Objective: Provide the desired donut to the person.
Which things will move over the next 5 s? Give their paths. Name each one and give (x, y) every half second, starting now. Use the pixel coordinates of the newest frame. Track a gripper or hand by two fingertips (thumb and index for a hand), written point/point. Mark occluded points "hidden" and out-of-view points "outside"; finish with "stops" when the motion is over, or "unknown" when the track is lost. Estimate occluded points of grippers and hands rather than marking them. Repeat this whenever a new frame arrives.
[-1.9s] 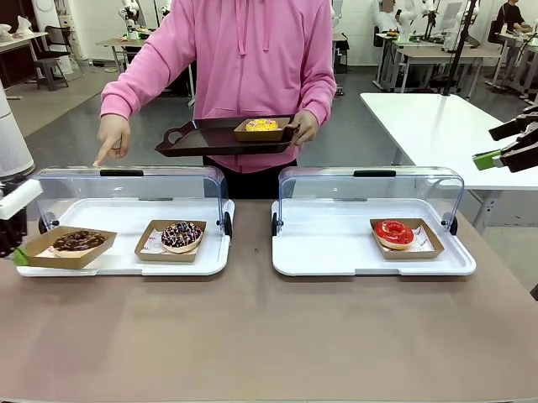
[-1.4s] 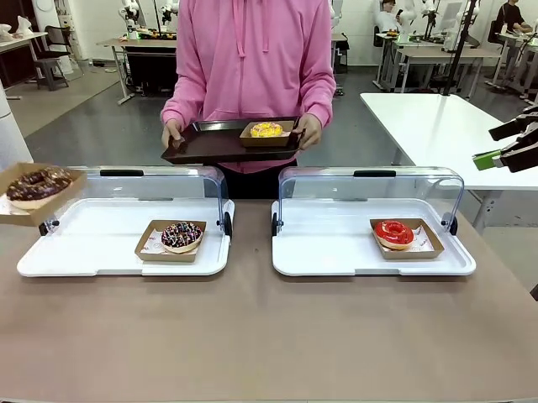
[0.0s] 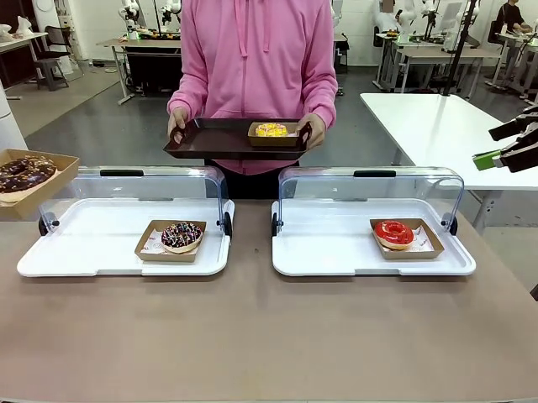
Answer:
chocolate donut in cardboard box: (24, 183) (24, 183) (24, 183) (24, 183) (24, 183) (25, 179) (47, 158) (124, 129) (179, 123) (196, 145) (200, 151)
dark serving tray: (238, 139) (239, 155) (239, 161) stops
yellow donut in cardboard box: (274, 133) (282, 147) (285, 151) stops
hand on the left: (182, 128)/(177, 140) (156, 140)/(160, 160) (156, 147)/(159, 166) stops
hand on the right: (297, 130)/(304, 146) (319, 145)/(324, 158) (323, 152)/(329, 163) stops
robot's left gripper: outside outside outside outside outside outside outside (99, 118)/(99, 117) (163, 135)/(163, 134) (175, 159)/(175, 159) (173, 170)/(179, 158)

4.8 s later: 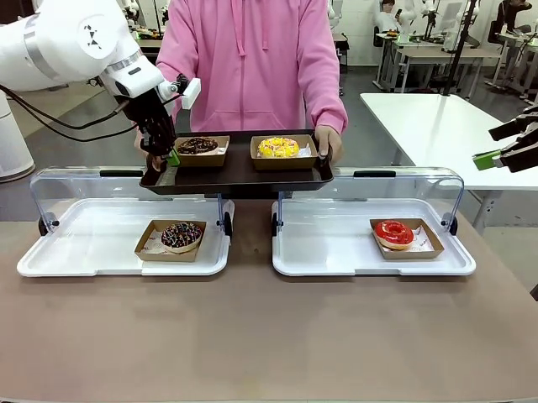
chocolate donut in cardboard box: (200, 150) (200, 152) (199, 149) (199, 141) (208, 133) (267, 129) (373, 132) (439, 150) (446, 154) (452, 158) (452, 158)
dark serving tray: (238, 162) (238, 162) (238, 158) (238, 148) (246, 139) (295, 132) (381, 129) (432, 144) (440, 148) (446, 151) (446, 151)
yellow donut in cardboard box: (283, 152) (283, 152) (282, 148) (278, 139) (282, 129) (317, 119) (376, 114) (417, 128) (424, 134) (430, 139) (430, 139)
hand on the left: (155, 148)/(157, 167) (155, 148)/(157, 167) (156, 145)/(158, 164) (158, 137)/(159, 155) (170, 130)/(172, 146) (239, 127)/(248, 142) (366, 129)/(378, 149) (446, 150)/(447, 163) (442, 155)/(441, 166) (439, 160)/(437, 169) outside
hand on the right: (322, 154)/(328, 164) (322, 154)/(328, 164) (320, 149)/(326, 159) (315, 138)/(321, 148) (315, 127)/(322, 137) (341, 114)/(347, 121) (382, 104)/(389, 108) (406, 113)/(411, 116) (395, 117)/(400, 119) (386, 120)/(392, 122) outside
robot's left gripper: (177, 164)/(177, 164) (172, 170)/(178, 156) (168, 167)/(177, 149) (158, 163)/(170, 142) (157, 163)/(169, 142) (157, 163)/(169, 143) (157, 163)/(169, 143) (157, 163)/(169, 143) (140, 154)/(152, 135) (34, 174)/(51, 148) outside

